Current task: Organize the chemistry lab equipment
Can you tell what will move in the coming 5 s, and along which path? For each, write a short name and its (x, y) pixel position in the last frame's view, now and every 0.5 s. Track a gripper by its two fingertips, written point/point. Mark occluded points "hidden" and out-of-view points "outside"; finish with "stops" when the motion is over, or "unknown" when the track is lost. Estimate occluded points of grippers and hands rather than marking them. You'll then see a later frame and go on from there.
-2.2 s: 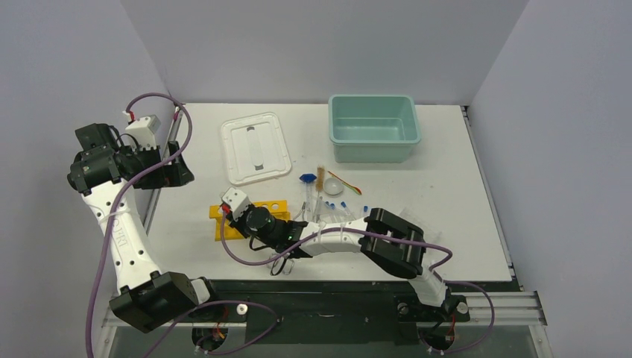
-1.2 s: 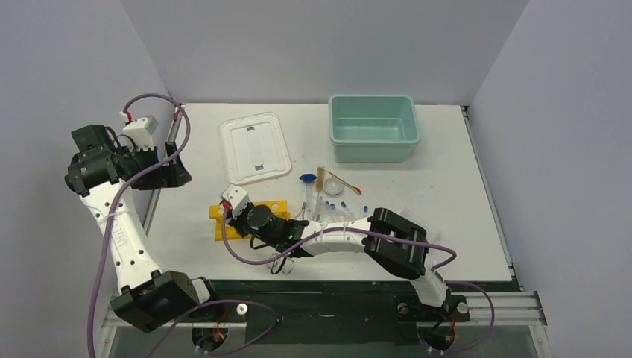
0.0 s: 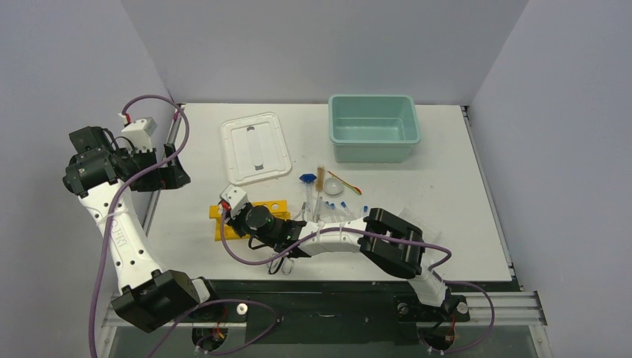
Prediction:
robot's left gripper: (161, 181)/(190, 179) (161, 181)/(190, 179) (160, 181)/(189, 179) (159, 182)/(188, 180) (161, 185)/(189, 183) (163, 187)/(191, 186) (162, 187)/(191, 187) (162, 187)/(191, 187) (165, 187)/(193, 188) (194, 178)/(216, 185) (244, 170)/(254, 178)
robot's right gripper: (222, 216)/(223, 215) (223, 217)/(224, 215) (231, 224)/(232, 223) (231, 230)/(238, 222) (276, 189)/(286, 184) (373, 219)/(380, 220) (380, 221)/(388, 224) (379, 220)/(387, 223) (379, 218)/(379, 218) (331, 188)/(332, 188) (279, 169)/(280, 169)

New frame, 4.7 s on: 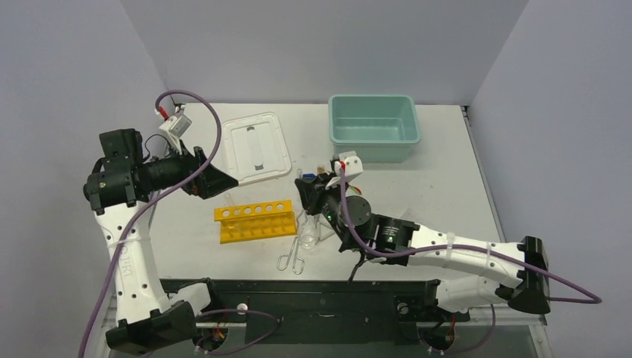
clear glass test tube: (300, 185) (286, 180) (272, 174) (266, 173) (262, 177) (255, 178) (252, 180) (252, 182) (253, 183) (255, 177) (252, 174)
robot's left gripper: (222, 174)/(237, 182) (252, 167)/(261, 175) (256, 172)/(267, 181) (256, 175)/(267, 184) (259, 179)/(266, 187) (260, 181)/(265, 187) (259, 183)/(264, 187) (258, 187)/(263, 190) (254, 185)/(264, 196) (251, 185)/(258, 199) (249, 183)/(256, 190)
robot's right gripper: (299, 180)/(300, 180) (276, 164)/(277, 164) (267, 167)/(268, 167) (264, 169)/(265, 169) (260, 173)/(261, 172) (254, 171)/(255, 171) (250, 175)/(251, 175) (250, 179)/(250, 179) (251, 180)/(252, 179) (260, 164)/(261, 163) (251, 171)/(251, 170)

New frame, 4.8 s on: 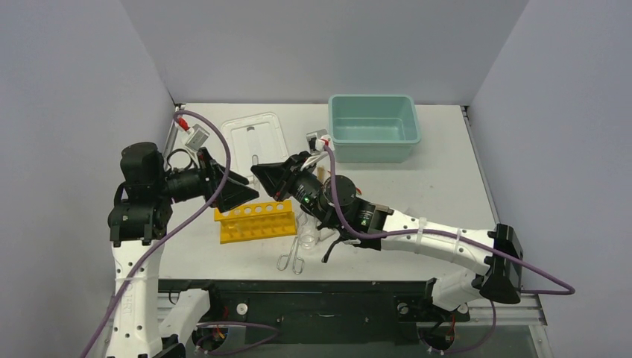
clear glass test tube: (256, 172) (247, 175) (245, 177) (246, 181) hidden hidden hidden hidden hidden hidden hidden
robot's left gripper: (249, 182)/(257, 193) (251, 185)/(256, 189) (252, 187)/(253, 189) (250, 191)/(251, 192) (249, 194)/(250, 195) (249, 196)/(250, 197) (249, 199)/(250, 200) (240, 191)/(256, 206) (219, 184)/(243, 194) (196, 192)/(223, 194) (196, 192)/(223, 194)
robot's right gripper: (255, 168)/(256, 168) (243, 170)/(244, 170) (242, 174)/(243, 174) (243, 177)/(250, 174) (239, 172)/(247, 169) (238, 185)/(243, 183) (237, 182)/(242, 180) (244, 180)/(246, 179) (285, 211)/(286, 211) (266, 213)/(267, 212) (264, 214)/(265, 213)

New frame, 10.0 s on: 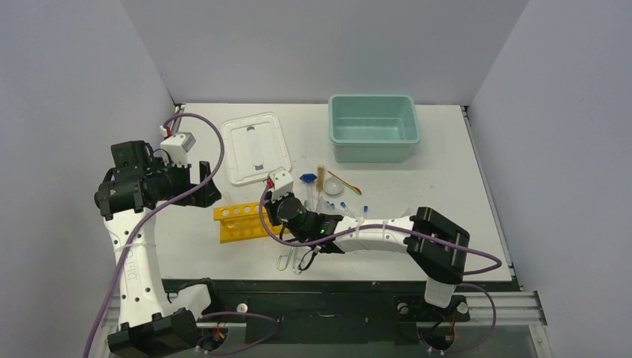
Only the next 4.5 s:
robot's left gripper: (193, 191)/(221, 195) (193, 192)/(221, 195) (193, 191)/(220, 195) (192, 191)/(220, 195) (192, 191)/(219, 195) (192, 191)/(219, 195) (192, 192)/(220, 196) (192, 194)/(220, 199) (179, 212)/(207, 216) (179, 230)/(205, 235)
robot's right gripper: (264, 203)/(265, 202) (264, 203)/(265, 203) (263, 205)/(264, 204) (264, 205)/(265, 205) (263, 206)/(265, 205) (264, 210)/(265, 209) (263, 217)/(272, 212) (275, 200)/(281, 198) (285, 204)/(291, 202) (278, 206)/(282, 204)

